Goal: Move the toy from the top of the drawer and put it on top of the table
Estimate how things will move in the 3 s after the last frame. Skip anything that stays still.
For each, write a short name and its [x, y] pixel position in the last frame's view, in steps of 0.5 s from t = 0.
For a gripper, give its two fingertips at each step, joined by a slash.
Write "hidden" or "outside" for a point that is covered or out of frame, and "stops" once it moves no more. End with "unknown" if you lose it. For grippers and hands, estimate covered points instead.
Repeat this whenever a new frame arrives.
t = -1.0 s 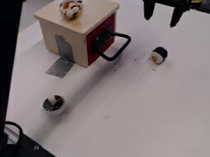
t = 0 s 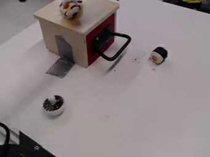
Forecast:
white and brown plush toy: [71, 7] [72, 7] [75, 8] [87, 13] [120, 31] [132, 80] [132, 101]
black robot gripper: outside outside [65, 10]/[89, 15] [78, 15]/[96, 17] [112, 30]/[129, 34] [125, 78]/[141, 84] [126, 98]/[141, 105]

